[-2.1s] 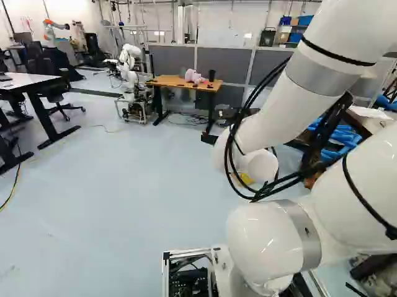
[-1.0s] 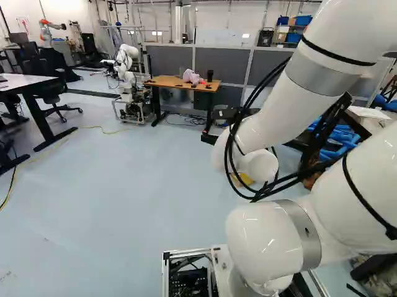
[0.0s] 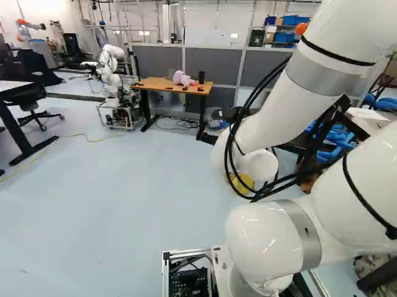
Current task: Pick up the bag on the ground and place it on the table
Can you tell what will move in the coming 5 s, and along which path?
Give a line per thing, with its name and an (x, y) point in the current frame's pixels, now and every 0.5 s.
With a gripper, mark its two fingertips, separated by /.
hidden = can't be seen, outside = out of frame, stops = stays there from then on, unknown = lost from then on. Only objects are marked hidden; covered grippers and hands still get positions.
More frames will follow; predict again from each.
tan tote bag with yellow and green print: (238, 171) (220, 174) (213, 179) (214, 185) (215, 191) (216, 197) (216, 200) stops

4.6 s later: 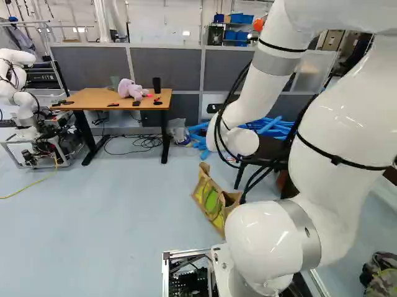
robot's right gripper: (203, 131)/(227, 131) (203, 136)/(226, 136) (204, 140)/(226, 140) (206, 144)/(226, 144) (206, 147)/(227, 147) (207, 151)/(226, 151) (206, 157)/(225, 156) (206, 163)/(224, 162) (207, 168)/(224, 166) (208, 173)/(225, 171) (209, 178)/(226, 176)

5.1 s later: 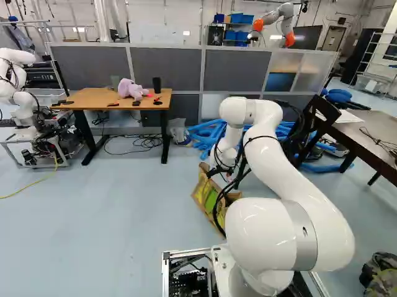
tan tote bag with yellow and green print: (216, 200) (216, 200) (216, 200) (216, 200) (217, 201) (217, 201) (217, 201) (217, 200) (218, 197) (219, 194) (220, 191)
robot's right gripper: (209, 179)/(226, 177) (210, 185)/(225, 180) (211, 192)/(223, 182) (212, 197)/(222, 185) (212, 199)/(222, 188) (215, 197)/(218, 193) (216, 195)/(217, 195) (216, 195)/(217, 195) (217, 192)/(217, 192) (217, 189)/(218, 189) (218, 186)/(218, 185)

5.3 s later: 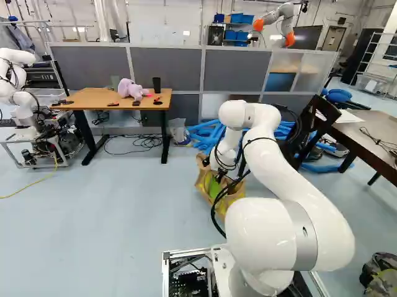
tan tote bag with yellow and green print: (220, 189) (220, 185) (220, 183) (220, 181) (220, 178) (221, 176) (221, 174) (222, 171) (222, 169) (223, 166) (223, 163)
robot's right gripper: (217, 183)/(218, 183) (217, 180)/(218, 180) (217, 177)/(218, 177) (217, 174)/(218, 174) (217, 172)/(218, 172) (217, 170)/(218, 170) (218, 169)/(218, 168) (217, 165)/(218, 164) (217, 161)/(218, 161) (217, 158)/(218, 158) (218, 155)/(218, 154)

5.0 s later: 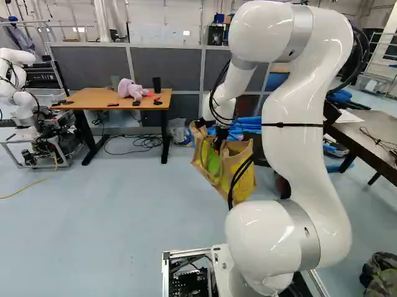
tan tote bag with yellow and green print: (223, 163) (223, 160) (221, 154) (220, 150) (220, 147) (220, 144) (220, 139) (219, 133) (216, 127) (215, 121) (215, 116)
robot's right gripper: (218, 155)/(218, 154) (217, 151)/(218, 150) (215, 146)/(216, 145) (214, 141)/(215, 140) (214, 137)/(214, 137) (213, 134)/(214, 134) (213, 130)/(213, 130) (210, 123)/(210, 122) (208, 117)/(209, 116) (207, 112)/(208, 111) (207, 106)/(208, 106)

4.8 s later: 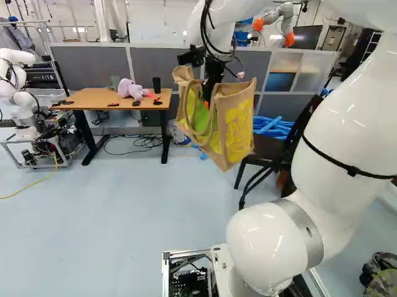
tan tote bag with yellow and green print: (215, 118) (215, 113) stops
robot's right gripper: (207, 108)/(208, 108) (207, 103)/(208, 103) (206, 99)/(207, 99) stops

